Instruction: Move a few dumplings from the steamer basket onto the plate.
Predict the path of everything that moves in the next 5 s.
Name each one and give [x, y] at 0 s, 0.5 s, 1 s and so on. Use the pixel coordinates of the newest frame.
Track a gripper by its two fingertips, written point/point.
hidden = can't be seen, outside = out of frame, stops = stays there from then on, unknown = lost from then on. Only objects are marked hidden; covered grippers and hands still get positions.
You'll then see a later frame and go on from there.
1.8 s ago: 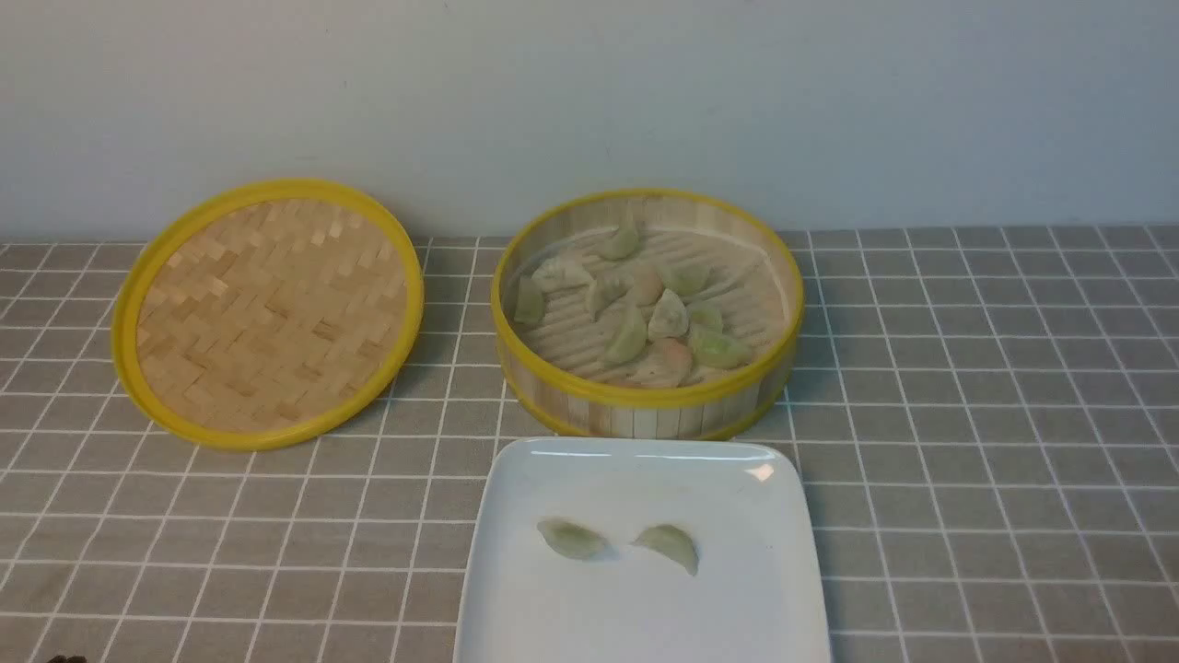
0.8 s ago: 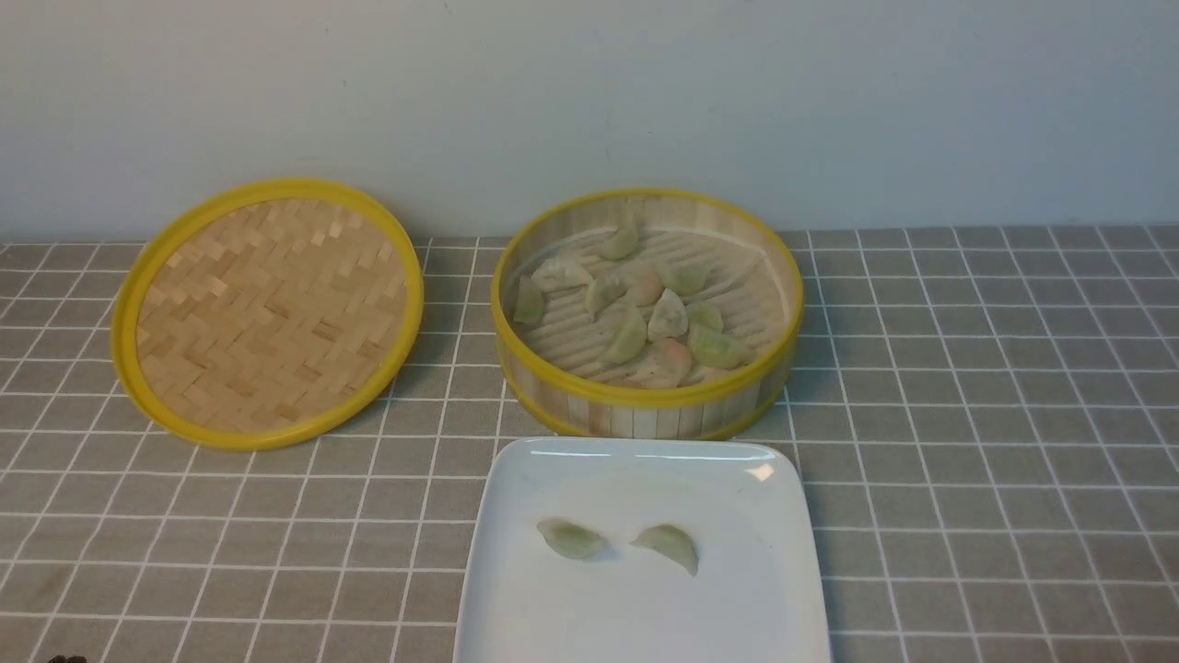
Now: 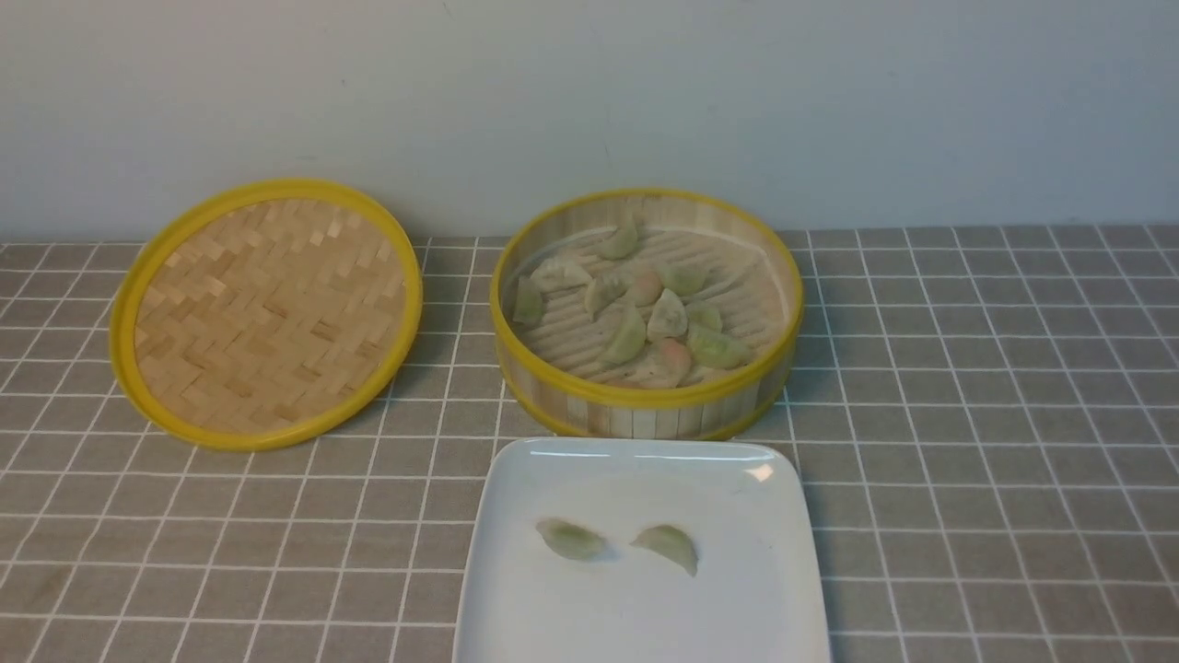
green dumpling: [626, 337] [626, 337] [626, 337] hidden hidden hidden hidden [534, 608] [528, 617] [519, 629] [518, 632]
robot's left gripper: outside [113, 258]/[113, 258] [466, 301]/[466, 301] [603, 310]/[607, 312] [614, 342]/[647, 363] [619, 305]/[642, 320] [545, 336]/[575, 355] [545, 589]/[569, 615] [530, 551]/[567, 588] [381, 431]/[381, 431] [273, 503]/[273, 503]
robot's right gripper: outside outside outside outside outside outside outside outside [1139, 315]/[1140, 315] [883, 250]/[887, 249] [713, 281]/[748, 273]

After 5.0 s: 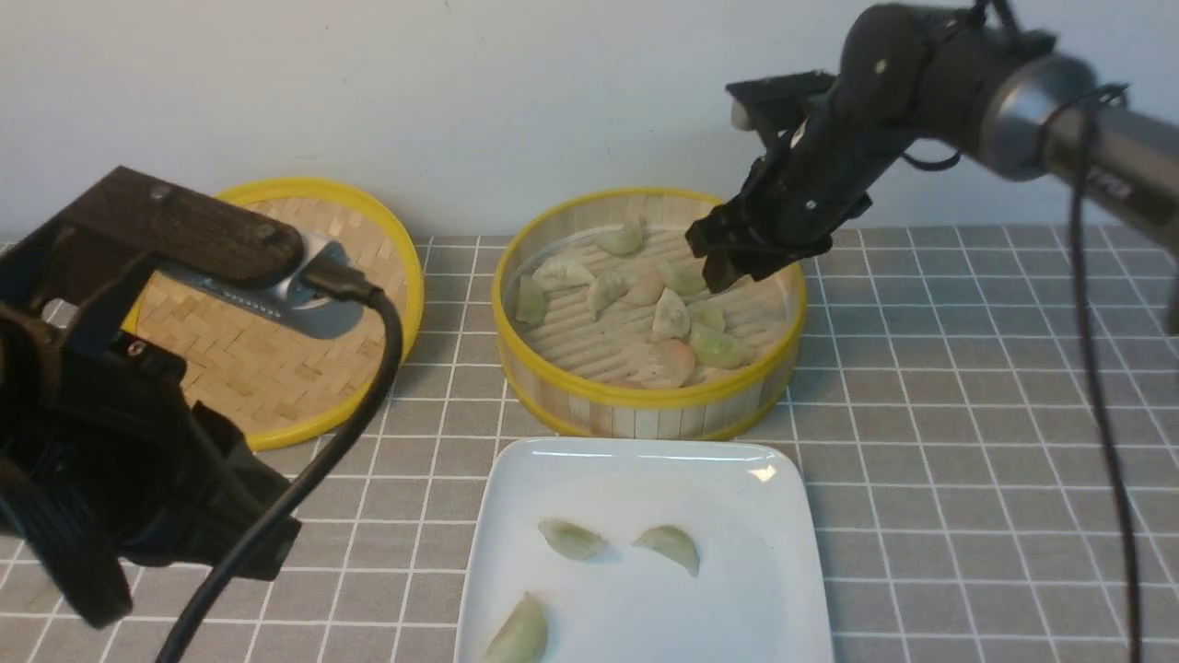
green dumpling: [704, 320] [704, 320] [716, 300] [691, 404] [646, 586] [654, 597] stops
robot's left gripper: [273, 503]/[273, 503] [251, 543]/[251, 543] [252, 540]/[252, 540] [254, 522]/[254, 522] [259, 512]/[259, 512] [271, 492]/[271, 492] [341, 374]/[341, 374] [317, 343]/[317, 343] outside outside outside
robot's right gripper: [713, 281]/[748, 273] [688, 323]/[715, 319] [697, 236]/[714, 235] [662, 466]/[682, 459] [614, 549]/[669, 527] [773, 220]/[774, 220] outside outside stops

